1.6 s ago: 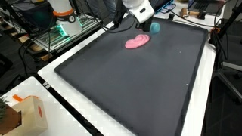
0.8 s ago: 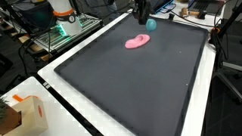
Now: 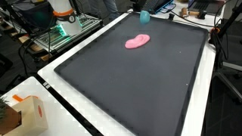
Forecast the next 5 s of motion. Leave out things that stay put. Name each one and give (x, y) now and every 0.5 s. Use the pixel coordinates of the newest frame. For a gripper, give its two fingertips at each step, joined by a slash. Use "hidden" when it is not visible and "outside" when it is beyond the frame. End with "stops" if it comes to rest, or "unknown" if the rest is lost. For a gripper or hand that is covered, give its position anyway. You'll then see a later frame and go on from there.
teal spoon with black handle: (144, 16) (144, 13) (144, 11) (144, 11) (140, 17) (135, 24) (135, 28) (136, 31) (137, 34) (136, 36) (136, 37)
gripper: (135, 7)/outside outside outside outside (132, 8)/(134, 1) (128, 20)/(125, 12) (128, 29)/(123, 22) (130, 33)/(125, 27) (130, 35)/(124, 28) (129, 37)/(124, 31) (128, 40)/(124, 34)

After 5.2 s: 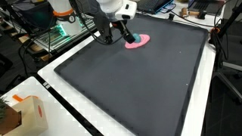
teal spoon with black handle: (135, 38) (135, 39) (135, 39) (135, 39) (135, 38) (136, 38) (136, 35) (138, 28) (141, 20) (142, 13) (142, 10)
gripper: (128, 41)/(124, 34) (127, 43)/(123, 36) (127, 43)/(123, 37) (128, 43)/(123, 37) (128, 42)/(124, 35) (129, 39)/(125, 32) (129, 35)/(125, 28) (130, 26)/(127, 19) (134, 14)/(132, 7) (135, 6)/outside outside

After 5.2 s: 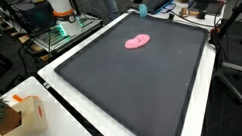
teal spoon with black handle: (143, 9) (143, 9) (143, 15) (143, 24) (141, 27) (139, 31) (137, 34) (135, 36) (134, 38) (136, 38) (139, 37)
gripper: outside outside (137, 2)/outside (138, 9)/(141, 9) (137, 15)/(142, 17) (135, 17)/(141, 19) (135, 19)/(141, 22) (134, 22)/(140, 26) (133, 24)/(139, 28) (133, 24)/(138, 28) (136, 23)/(141, 26)

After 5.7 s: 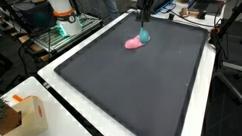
teal spoon with black handle: (144, 34) (144, 28) (142, 24) (141, 22) (141, 22) (145, 19) (147, 15) (148, 13) (149, 17) (150, 19) (150, 21)
gripper: (139, 19)/(143, 20) (137, 14)/(141, 13) (134, 11)/(137, 8) (133, 11)/(136, 7) (133, 11)/(136, 7) (135, 13)/(138, 5) (139, 11)/(139, 1) (138, 17)/(136, 6) (139, 22)/(137, 12) (140, 24)/(139, 14) (140, 26)/(139, 16)

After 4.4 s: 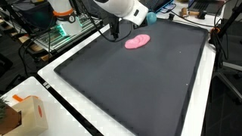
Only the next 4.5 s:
teal spoon with black handle: (150, 19) (150, 20) (150, 21) (149, 22) (150, 21) (150, 18) (147, 17) (144, 18) (142, 17) (142, 16)
gripper: (140, 24)/(138, 14) (140, 25)/(139, 16) (139, 27)/(138, 17) (139, 28)/(138, 18) (140, 27)/(139, 17) (140, 22)/(140, 12) (137, 16)/(138, 6) (134, 13)/(136, 3) (133, 11)/(135, 3) (134, 6)/outside

